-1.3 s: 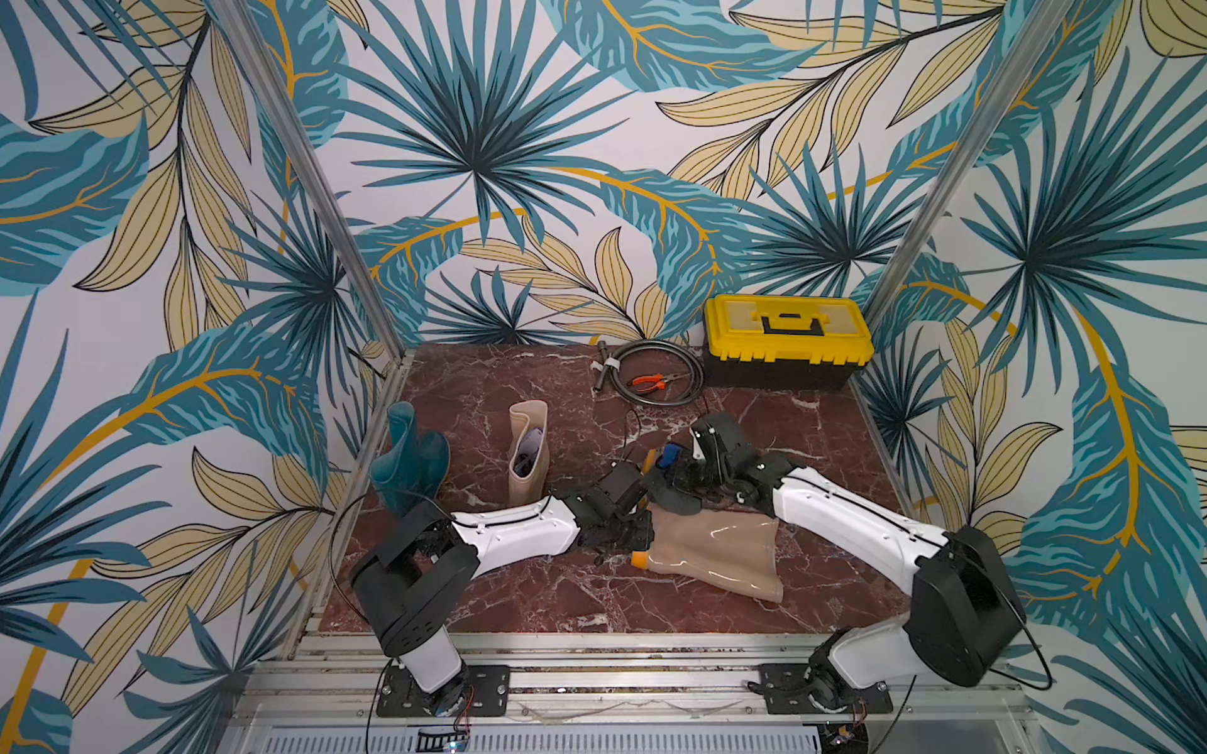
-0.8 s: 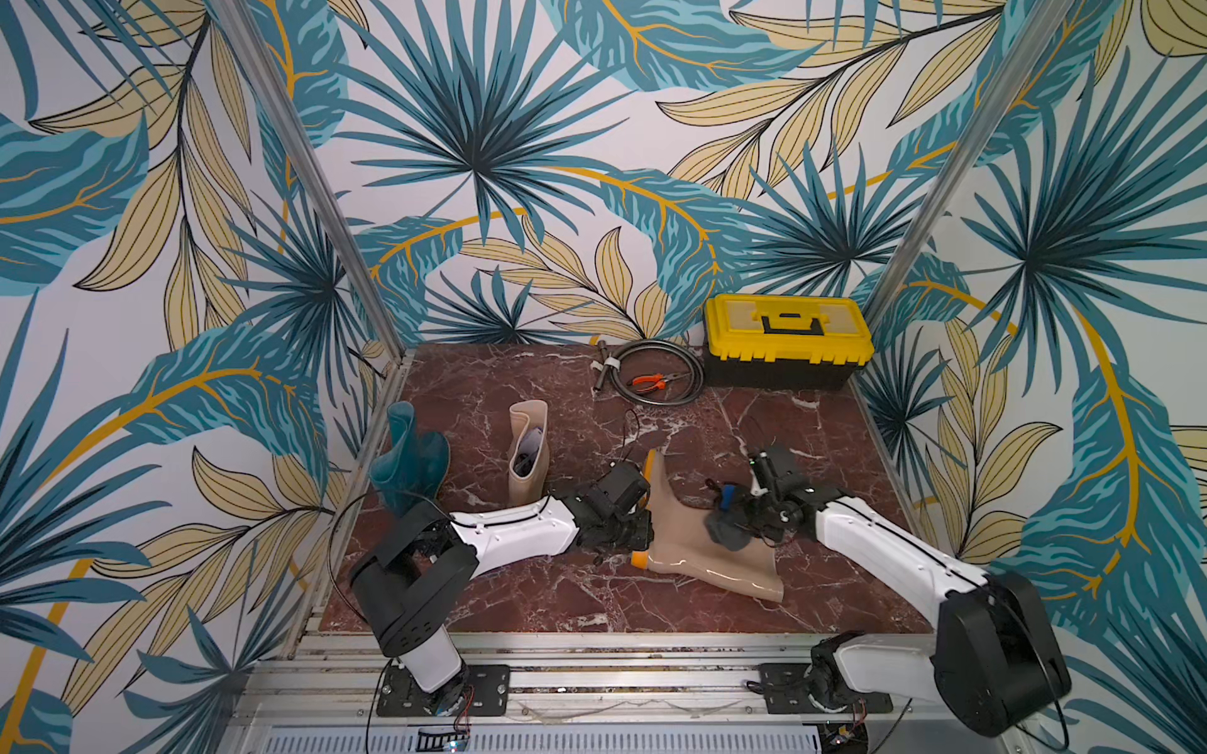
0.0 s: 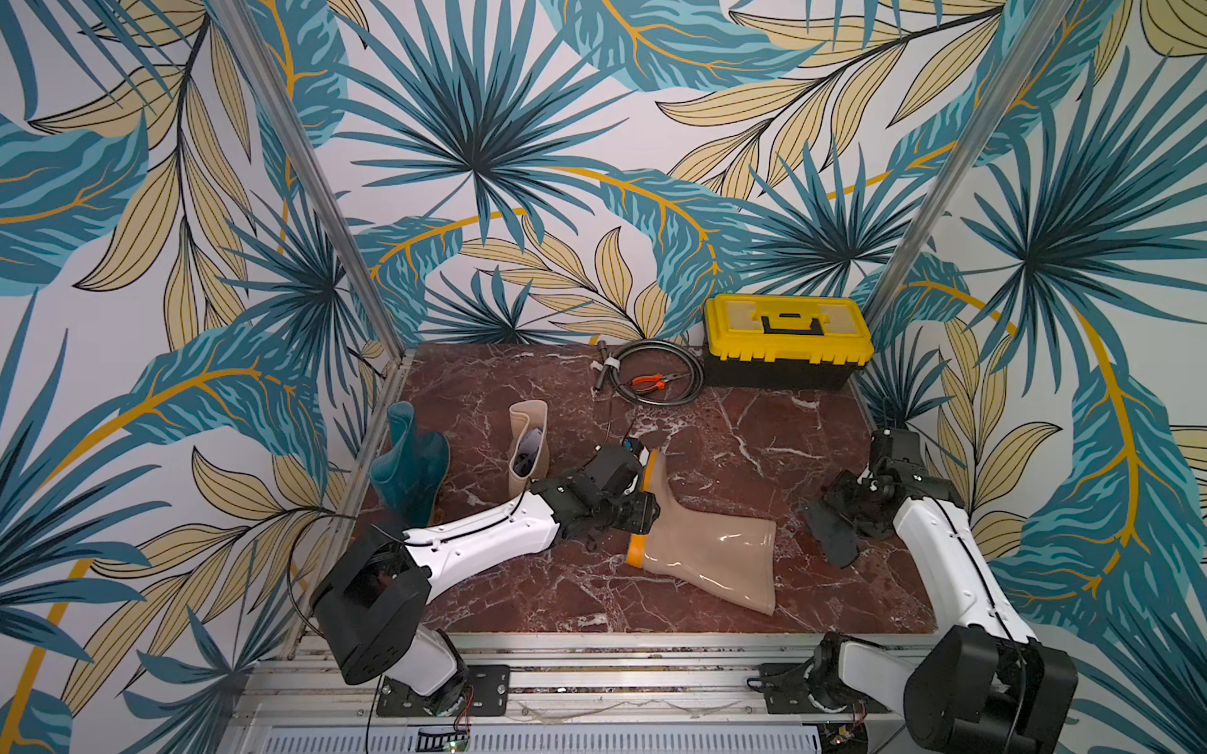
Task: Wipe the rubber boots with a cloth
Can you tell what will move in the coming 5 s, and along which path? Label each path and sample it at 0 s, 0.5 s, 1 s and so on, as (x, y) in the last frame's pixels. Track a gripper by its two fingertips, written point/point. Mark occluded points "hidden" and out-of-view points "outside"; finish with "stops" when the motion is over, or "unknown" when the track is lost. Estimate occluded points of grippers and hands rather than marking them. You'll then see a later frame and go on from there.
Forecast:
beige rubber boot with orange sole: (698, 541) (698, 541) (694, 533) (683, 520) (651, 484) (631, 459) (609, 464) (597, 470) stops
robot's left gripper: (637, 507)/(659, 512) (734, 552)/(752, 584) (748, 583)/(756, 619) (755, 587)/(755, 588) (716, 494)/(716, 494) (669, 476)/(670, 476) (610, 476)/(634, 488) (585, 460)/(622, 478) (529, 417)/(585, 436) (462, 377)/(517, 374) (466, 417)/(514, 414)
robot's right gripper: (824, 499)/(845, 515) (801, 513)/(829, 537) (786, 523)/(812, 547) (784, 519)/(809, 544) (802, 494)/(828, 518) (757, 507)/(782, 528) (687, 497)/(716, 509) (659, 480)/(690, 489) (670, 469)/(707, 476) (753, 454)/(806, 462) (783, 472)/(837, 482)

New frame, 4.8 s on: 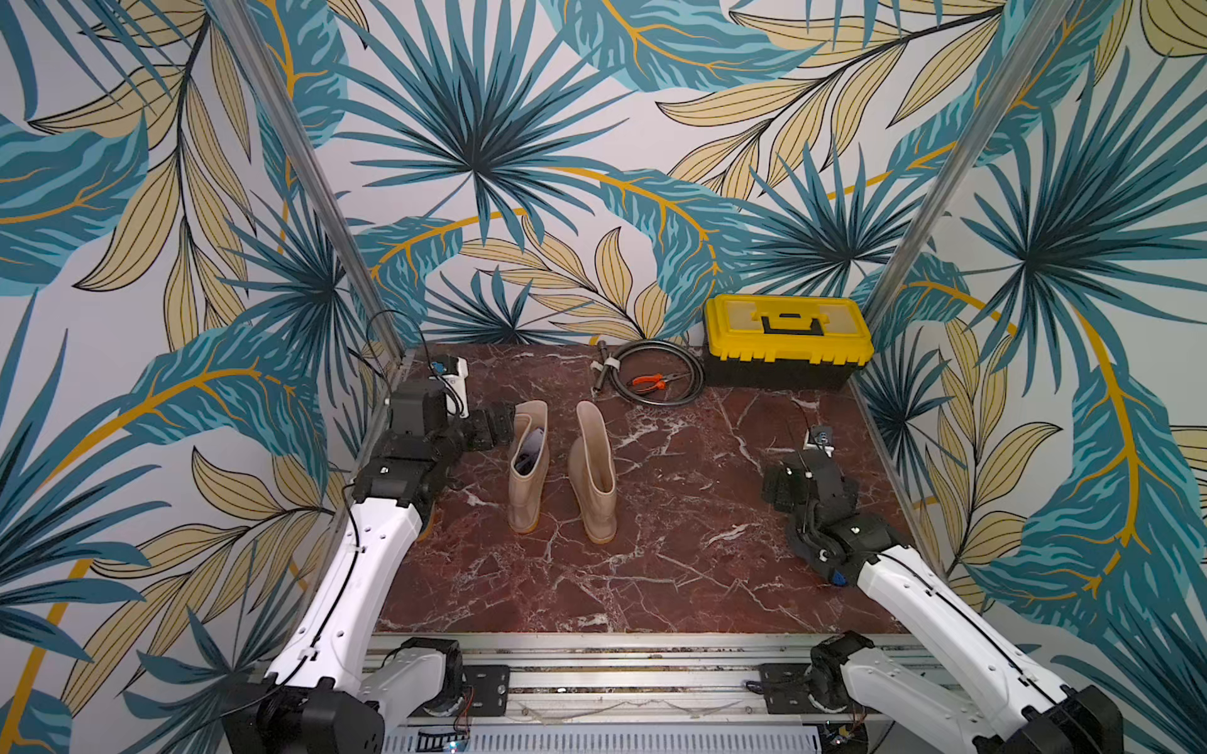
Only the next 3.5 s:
robot's left gripper: (464, 413)/(512, 408) (462, 418)/(511, 417) (460, 407)/(509, 408) (456, 405)/(504, 407) (463, 439)/(510, 441) (454, 438)/(500, 436) (456, 440)/(501, 441) (461, 446)/(505, 448)
robot's right gripper: (778, 470)/(832, 477) (784, 469)/(837, 479) (782, 468)/(836, 478) (781, 469)/(833, 479) (783, 469)/(836, 480) (785, 467)/(836, 481) (780, 454)/(828, 465) (776, 440)/(824, 449)

